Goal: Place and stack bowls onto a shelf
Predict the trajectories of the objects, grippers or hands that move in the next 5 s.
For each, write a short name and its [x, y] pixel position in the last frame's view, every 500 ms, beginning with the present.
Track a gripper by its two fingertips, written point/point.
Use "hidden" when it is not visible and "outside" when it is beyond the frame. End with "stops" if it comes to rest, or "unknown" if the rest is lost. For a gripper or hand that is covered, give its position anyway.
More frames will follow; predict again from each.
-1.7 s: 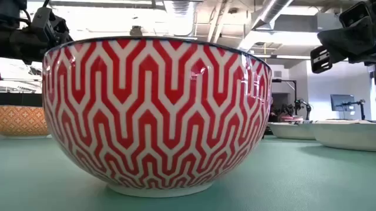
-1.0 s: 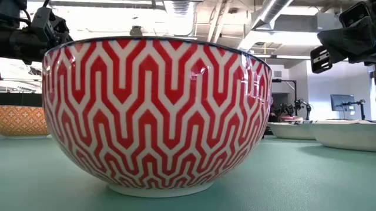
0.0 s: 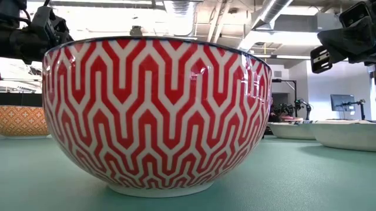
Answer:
white bowl with blue patterned rim: [297, 130] [297, 130] [297, 130] [297, 130] [297, 130] [297, 130] [297, 130] [296, 130] [296, 114] [287, 94] [278, 77]
robot's left gripper: [101, 57]/[101, 57] [104, 70]/[104, 70] [123, 38]/[123, 38] [152, 27]/[154, 24] [180, 47]/[183, 42] [192, 57]/[195, 52] [192, 57]/[194, 53] [193, 56]/[197, 51] [196, 53]/[200, 48] [195, 52]/[202, 44] [196, 51]/[203, 42]
robot's right gripper: [320, 37]/[318, 39] [320, 37]/[318, 39] [318, 12]/[315, 13] [287, 54]/[288, 56] [290, 75]/[290, 75] [304, 106]/[323, 108] [323, 132]/[342, 131] [326, 128]/[327, 128] [318, 105]/[318, 105] [309, 85]/[309, 85] [294, 67]/[294, 67]

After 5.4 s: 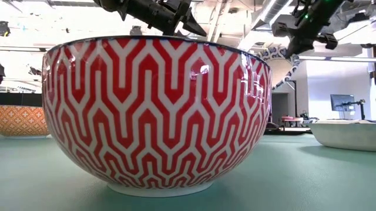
white bowl with blue patterned rim: [271, 69] [262, 53] [239, 46] [213, 44] hidden hidden hidden hidden hidden hidden hidden
robot's left gripper: [200, 44]/[206, 34] [200, 44]/[207, 35] [186, 66]/[193, 59] [155, 88]/[161, 84] [143, 91]/[149, 88] [143, 90]/[149, 88] [144, 90]/[150, 88] [144, 90]/[149, 88] [156, 86]/[162, 82] [168, 91]/[172, 89] [179, 107]/[179, 105]
robot's right gripper: [284, 57]/[285, 57] [277, 48]/[277, 48] [259, 32]/[260, 32] [216, 63]/[217, 63] [216, 91]/[216, 91] [231, 89]/[232, 89] [222, 100]/[223, 100] [225, 82]/[231, 84] [247, 48]/[253, 53] [311, 65]/[316, 70] [328, 61]/[333, 67]

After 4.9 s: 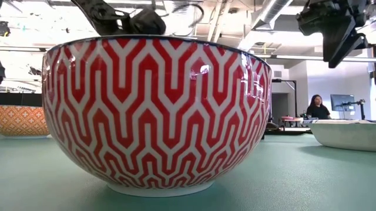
white bowl with blue patterned rim: [353, 135] [353, 135] [353, 135] [350, 132] [348, 135] [325, 109] [283, 78] [269, 65] [249, 44] [242, 23] [241, 22]
robot's left gripper: [175, 103]/[175, 101] [185, 125]/[185, 124] [197, 107]/[197, 107] [203, 80]/[203, 80] [209, 70]/[211, 66] [230, 56]/[233, 51] [236, 51]/[240, 46] [235, 53]/[236, 52] [228, 35]/[228, 35] [221, 19]/[221, 19] [221, 17]/[221, 17]
robot's right gripper: [327, 62]/[332, 68] [326, 62]/[333, 68] [324, 79]/[327, 81] [341, 122]/[346, 121] [351, 135]/[354, 133] [323, 102]/[323, 102] [279, 64]/[280, 64] [266, 55]/[267, 55] [262, 15]/[268, 22] [274, 5]/[282, 18] [264, 14]/[269, 21]

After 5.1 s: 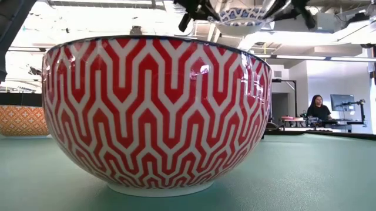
black-framed wooden shelf: [203, 106] [203, 106] [203, 106] [203, 106] [203, 106] [203, 106] [207, 106] [214, 106] [221, 106] stops
robot's left gripper: [218, 20]/[218, 20] [181, 56]/[186, 53] [176, 59]/[182, 56] [178, 58]/[184, 55] [181, 60]/[186, 56] [177, 71]/[183, 67] [179, 70]/[185, 66] [177, 80]/[181, 76] [183, 93]/[188, 89] [185, 96]/[190, 91] [185, 94]/[189, 88]
robot's right gripper: [261, 21]/[263, 24] [237, 62]/[237, 62] [228, 80]/[228, 80] [227, 75]/[233, 75] [223, 82]/[230, 82] [224, 118]/[228, 116] [220, 103]/[224, 102] [237, 90]/[241, 89] [257, 100]/[260, 98] [258, 64]/[262, 66] [345, 72]/[343, 80]

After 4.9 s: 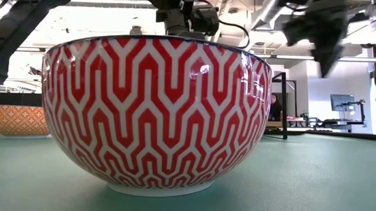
white bowl with blue patterned rim: hidden hidden hidden hidden [338, 90] [257, 70] hidden hidden hidden hidden hidden
robot's left gripper: [183, 95]/[188, 90] [197, 89]/[204, 81] [205, 86]/[211, 77] [196, 88]/[201, 80] [198, 74]/[203, 63] [215, 64]/[221, 52] [212, 64]/[213, 63] [211, 62]/[211, 62] [212, 93]/[212, 93] [206, 95]/[214, 89] [198, 88]/[206, 82]
robot's right gripper: [324, 73]/[325, 79] outside outside outside [334, 97]/[334, 98] [270, 75]/[271, 76] [257, 48]/[258, 52] [252, 21]/[258, 28] [260, 21]/[267, 27] [261, 24]/[267, 30] [265, 29]/[272, 36]

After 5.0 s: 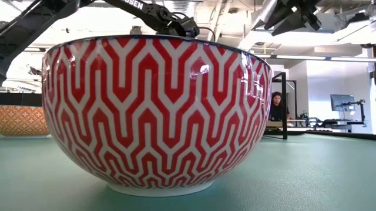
robot's left gripper: [198, 88]/[206, 82] [204, 90]/[212, 86] [187, 92]/[194, 91] [200, 100]/[207, 97] [205, 82]/[213, 80] [206, 101]/[214, 99] [231, 79]/[238, 76] [231, 99]/[239, 99] [216, 110]/[224, 111] [224, 78]/[232, 77] [198, 71]/[205, 69]
robot's right gripper: [265, 29]/[272, 36] [254, 33]/[262, 40] [250, 35]/[258, 42] [249, 32]/[257, 40] [252, 42]/[260, 48] [249, 24]/[256, 30] [253, 18]/[260, 24] [253, 17]/[260, 23] [253, 18]/[260, 24] [256, 22]/[263, 28] [265, 41]/[272, 48]

